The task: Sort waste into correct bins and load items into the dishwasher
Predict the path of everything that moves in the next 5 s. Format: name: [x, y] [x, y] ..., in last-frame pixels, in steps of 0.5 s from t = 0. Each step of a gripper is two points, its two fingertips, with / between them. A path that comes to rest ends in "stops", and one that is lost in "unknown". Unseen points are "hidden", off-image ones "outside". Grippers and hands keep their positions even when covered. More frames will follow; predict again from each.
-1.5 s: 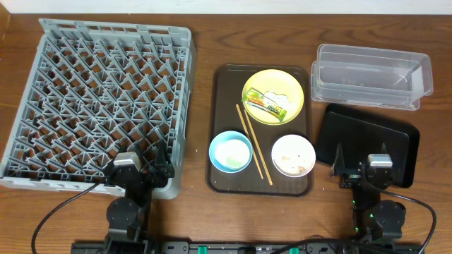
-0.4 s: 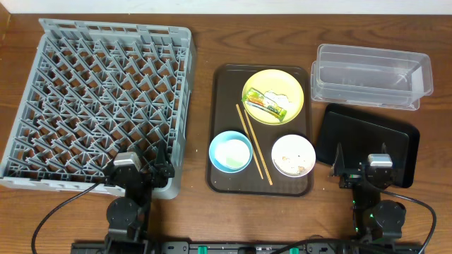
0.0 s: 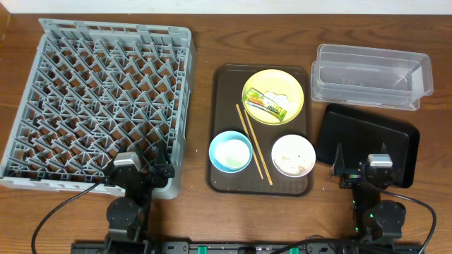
green snack wrapper: [265, 104] [265, 104] [265, 104] [265, 104] [265, 104] [265, 104] [265, 104] [265, 104] [265, 104] [265, 106] [306, 92]
left gripper: [120, 145]/[162, 143] [119, 140]/[161, 139] [119, 136]/[161, 135] stops
right gripper: [339, 143]/[383, 143] [337, 132]/[378, 131] [334, 121]/[373, 120] [332, 110]/[367, 108] [322, 110]/[325, 92] [301, 115]/[292, 91] [284, 97]/[274, 76] [269, 104]/[259, 89] [265, 112]/[256, 98] [267, 112]/[260, 103] [307, 94]/[302, 87]

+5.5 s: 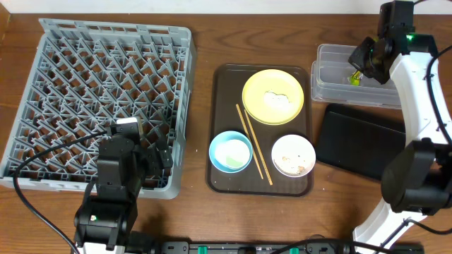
green snack wrapper: [357, 75] [351, 75] [344, 79] [344, 79] [343, 77] [341, 75] hidden [341, 75] stops
crumpled white napkin: [278, 100] [278, 100] [278, 100] [278, 100] [278, 100] hidden hidden [367, 78] hidden hidden hidden
right gripper: [358, 72]/[354, 66] [354, 71]/[349, 64] [353, 74]/[345, 64] [320, 76]/[315, 65] [294, 86]/[289, 74] [277, 107]/[271, 95] [284, 90]/[281, 85] [363, 73]/[355, 64] [352, 92]/[347, 80] [342, 111]/[338, 96] [331, 131]/[329, 112]

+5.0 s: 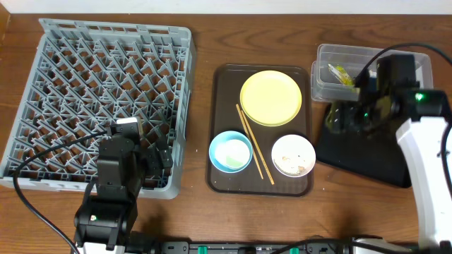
right gripper: [331, 131]/[329, 112] [296, 149]/[291, 131] [284, 160]/[277, 142] [278, 167]/[272, 151] [269, 168]/[278, 159] [270, 168]/[278, 159] [270, 165]/[278, 159] [271, 162]/[276, 158] stops

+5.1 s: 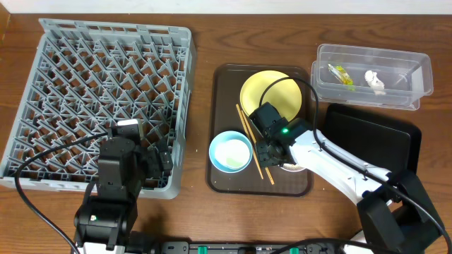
pale pink bowl: [294, 150] [293, 150] [293, 150] [293, 150] [294, 150] [294, 150] [294, 150] [294, 151] [293, 131] [319, 122] [340, 125]
rice and food scraps: [294, 156] [294, 156] [294, 156] [294, 156] [294, 156] [294, 156] [294, 156] [294, 157] [293, 137] [320, 129] [344, 132]
right gripper: [270, 159]/[275, 155] [269, 159]/[274, 155] [269, 159]/[274, 155] [269, 159]/[274, 155] [270, 159]/[275, 155] [270, 159]/[275, 155] [271, 159]/[276, 155] [272, 159]/[277, 155] [270, 136]/[275, 133] [302, 121]/[307, 118] [333, 116]/[336, 113]

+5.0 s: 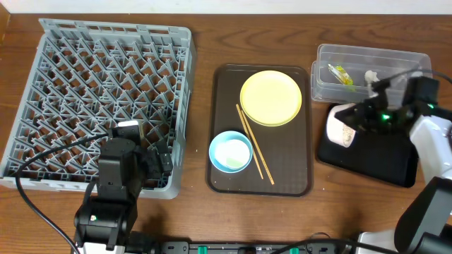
pale pink bowl: [342, 125] [356, 115] [365, 111] [367, 107] [360, 112] [355, 115] [345, 113] [327, 106] [286, 80] hidden hidden
rice and food scraps: [346, 132] [361, 137] [366, 146] stops
right gripper: [335, 116]/[338, 112] [359, 105]/[362, 108] [370, 99]/[373, 103] [374, 96]/[376, 100] [367, 105]/[370, 108] [359, 111]/[362, 114] [345, 108]/[349, 110] [323, 101]/[327, 103] [274, 91]/[278, 90] [257, 107]/[262, 106] [248, 126]/[255, 129]

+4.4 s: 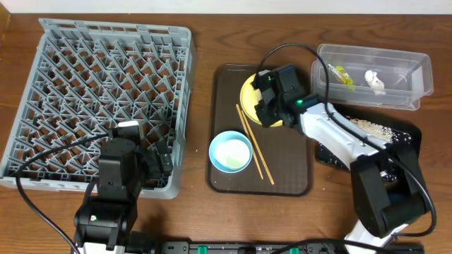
white cup: [232, 153] [232, 153] [232, 153] [232, 153] [234, 151] [246, 98] [235, 99] [234, 102] [233, 105] [232, 106] [230, 108]
left gripper: [118, 136]/[161, 135] [118, 136]/[161, 135] [118, 136]/[161, 135] [118, 137]/[161, 136] [118, 137]/[161, 136] [152, 109]/[186, 117] [205, 100]/[224, 107] [216, 101]/[232, 111] [227, 103]/[239, 116] stops
right gripper: [258, 104]/[263, 101] [250, 122]/[257, 124] [241, 141]/[250, 147] [241, 148]/[246, 152] [243, 145]/[247, 148] [258, 94]/[261, 95] [247, 93]/[249, 91] [248, 95]/[249, 92] [250, 97]/[249, 94] [250, 99]/[248, 95] [248, 101]/[246, 97]

